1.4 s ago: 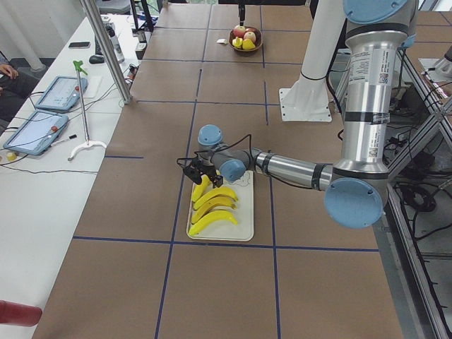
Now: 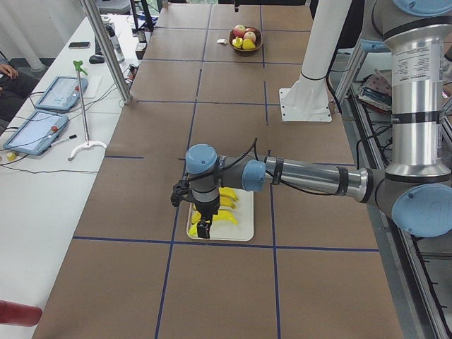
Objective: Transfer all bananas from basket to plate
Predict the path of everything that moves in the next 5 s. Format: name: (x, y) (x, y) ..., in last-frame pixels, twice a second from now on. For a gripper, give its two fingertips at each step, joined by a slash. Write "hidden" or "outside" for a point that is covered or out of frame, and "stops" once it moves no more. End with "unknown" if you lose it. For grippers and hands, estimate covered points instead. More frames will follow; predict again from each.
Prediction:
robot's left gripper: (207, 237)/(215, 215) (211, 236)/(217, 212) (213, 242)/(219, 218) (212, 249)/(219, 225) (217, 258)/(223, 232) (218, 259)/(223, 234) (216, 255)/(222, 230) stops
robot's right gripper: (238, 13)/(235, 6) (240, 2)/outside outside (240, 1)/outside (235, 2)/outside stops

